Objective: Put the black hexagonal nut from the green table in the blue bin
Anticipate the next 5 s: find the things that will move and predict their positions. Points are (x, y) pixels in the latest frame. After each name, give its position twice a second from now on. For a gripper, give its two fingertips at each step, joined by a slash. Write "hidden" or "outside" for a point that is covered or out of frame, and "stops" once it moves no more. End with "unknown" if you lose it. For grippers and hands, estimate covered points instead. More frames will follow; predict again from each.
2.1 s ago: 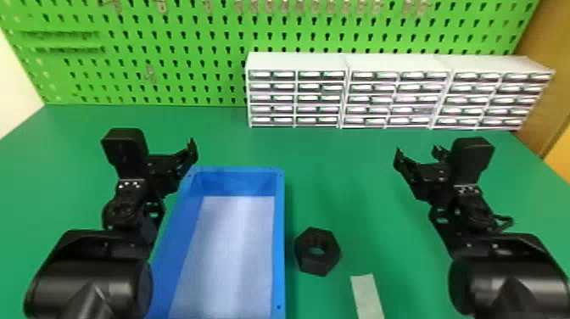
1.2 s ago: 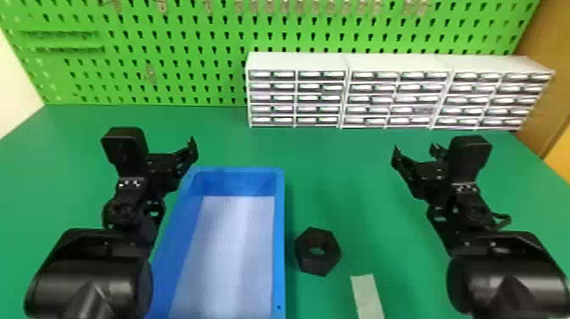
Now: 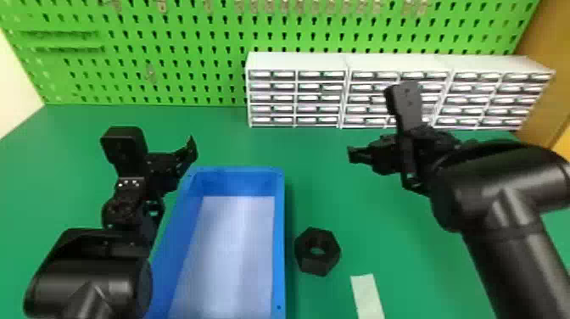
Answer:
black hexagonal nut: (317, 251) (317, 251) (317, 251) (317, 251) (317, 251) (317, 250) (318, 247) (326, 229) (330, 207) (314, 177) (270, 175)
robot's right gripper: (351, 149)/(380, 140) (327, 178)/(353, 164) (325, 208)/(347, 191) (316, 224)/(338, 205) (317, 234)/(338, 216) (317, 242)/(338, 223) (322, 239)/(331, 231) (326, 231)/(333, 224) (339, 200)/(346, 194) (322, 165)/(330, 159) (273, 167)/(280, 159)

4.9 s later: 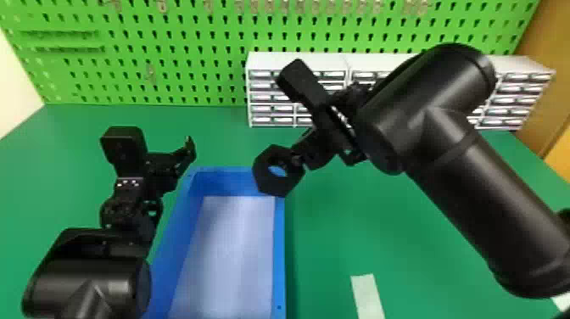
black hexagonal nut: (278, 171) (241, 193) (223, 223) (222, 240) (223, 246) stops
robot's left gripper: (140, 137)/(187, 137) (134, 133)/(181, 133) (133, 132)/(180, 132) (133, 132)/(180, 132) (133, 133)/(181, 133) (134, 133)/(181, 133) (131, 131)/(179, 131) stops
robot's right gripper: (283, 163)/(290, 156) (244, 182)/(251, 174) (226, 217)/(233, 209) (225, 224)/(232, 214) (222, 233)/(244, 205) (224, 230)/(250, 200) (242, 180)/(271, 158) (278, 147)/(308, 133) (318, 134)/(351, 124) (347, 127)/(383, 122) (360, 129)/(400, 126)

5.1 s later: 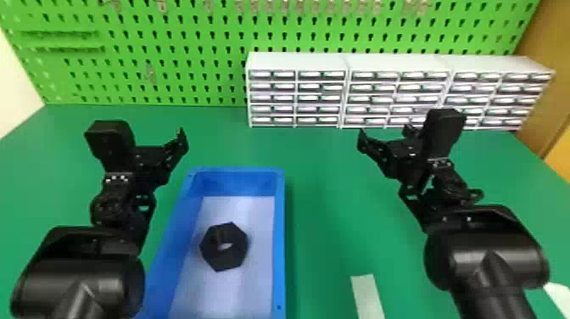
robot's left gripper: (130, 129)/(178, 129) (142, 133)/(189, 132) (141, 134)/(188, 134) (132, 136)/(180, 135) stops
robot's right gripper: (361, 129)/(402, 126) (367, 135)/(407, 131) (368, 135)/(409, 131) (369, 138)/(410, 134) stops

